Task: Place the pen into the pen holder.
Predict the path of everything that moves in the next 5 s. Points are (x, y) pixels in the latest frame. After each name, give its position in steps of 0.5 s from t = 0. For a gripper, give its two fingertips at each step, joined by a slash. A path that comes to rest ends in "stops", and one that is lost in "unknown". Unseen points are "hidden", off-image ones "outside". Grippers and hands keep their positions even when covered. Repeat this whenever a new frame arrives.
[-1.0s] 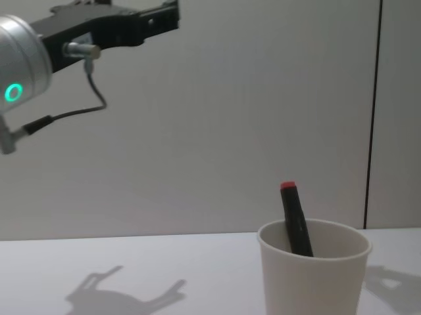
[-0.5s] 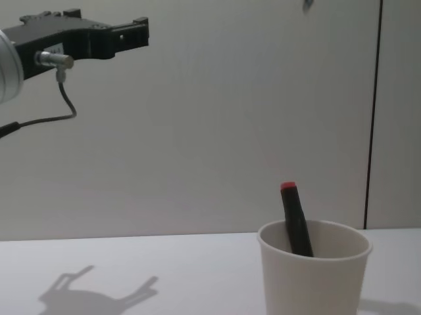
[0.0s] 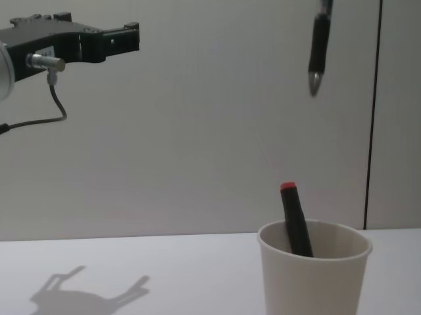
black ballpoint pen: (326, 3) (318, 8) (313, 33) (316, 73) (321, 112) (310, 257) stops
black marker with red end: (302, 252) (302, 252) (302, 252) (302, 252) (302, 252) (293, 252) stops
left gripper: (134, 33)/(64, 20) (131, 34)/(61, 21) (130, 35)/(60, 21) (130, 35)/(60, 21) (130, 35)/(60, 21) (130, 35)/(60, 21) (130, 35)/(60, 21) (130, 35)/(60, 21) (147, 63)/(79, 47) (199, 145)/(136, 124) (210, 161)/(147, 138)
right gripper: outside outside (301, 1)/(312, 4) (302, 30)/(315, 33) (305, 72)/(318, 75) (289, 81)/(322, 89) (282, 72)/(333, 85) outside outside outside (365, 49)/(418, 64)

